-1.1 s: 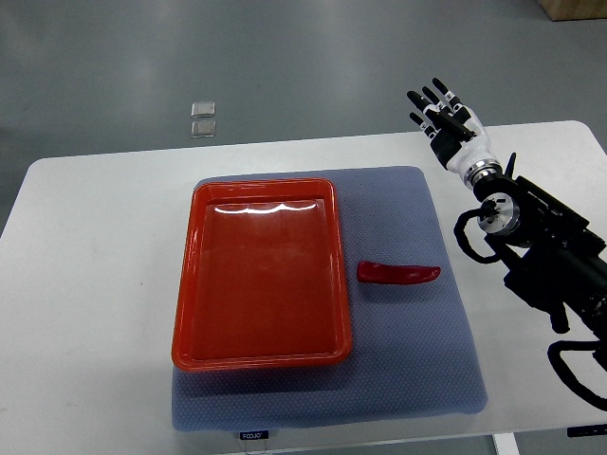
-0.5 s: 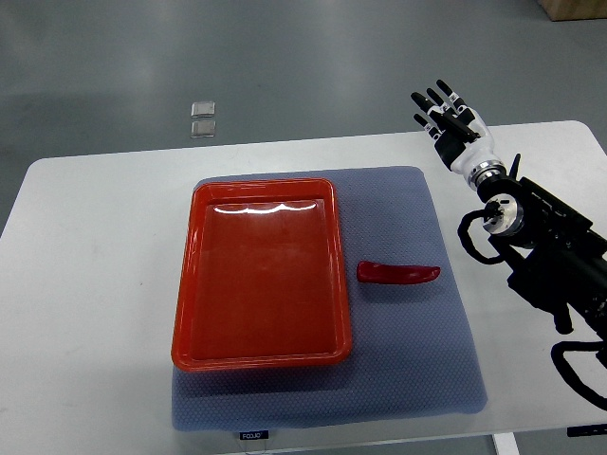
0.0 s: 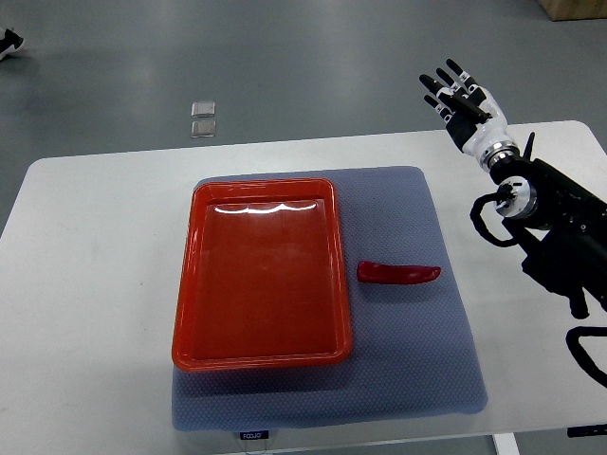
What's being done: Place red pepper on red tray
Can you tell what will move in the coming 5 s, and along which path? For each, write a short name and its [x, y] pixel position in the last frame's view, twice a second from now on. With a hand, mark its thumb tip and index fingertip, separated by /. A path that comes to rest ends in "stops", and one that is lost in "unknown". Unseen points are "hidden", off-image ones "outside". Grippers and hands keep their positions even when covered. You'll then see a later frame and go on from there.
red pepper: [397, 273] [397, 273] [397, 273] [397, 273] [397, 273] [397, 273] [400, 276] [396, 275] [396, 233] [321, 186] [273, 235]
black and white robot hand: [439, 94]/[448, 61] [381, 70]/[391, 6] [387, 168]/[361, 115] [394, 258]/[337, 214] [401, 286]/[346, 244] [402, 286]/[358, 255] [398, 294]/[361, 273] [392, 287]/[368, 277] [391, 244]/[367, 232] [320, 197]/[297, 183] [273, 245]/[247, 233]

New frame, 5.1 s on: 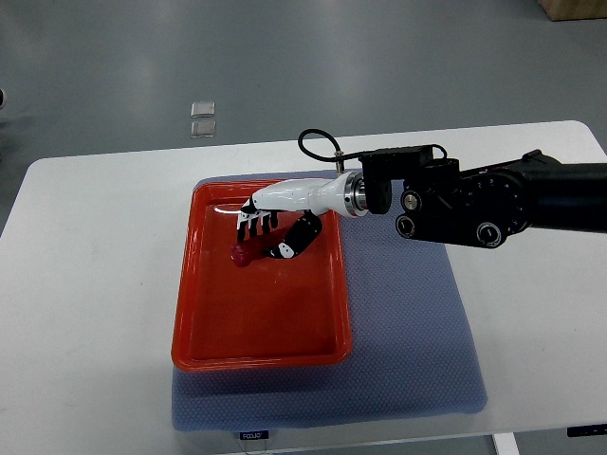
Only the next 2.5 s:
red pepper: [265, 243] [265, 269] stops
black and white robot hand: [265, 253]/[239, 241] [286, 241]/[242, 202] [327, 185]/[307, 128] [371, 142]/[374, 93] [405, 123]/[411, 93] [439, 104]/[449, 92]

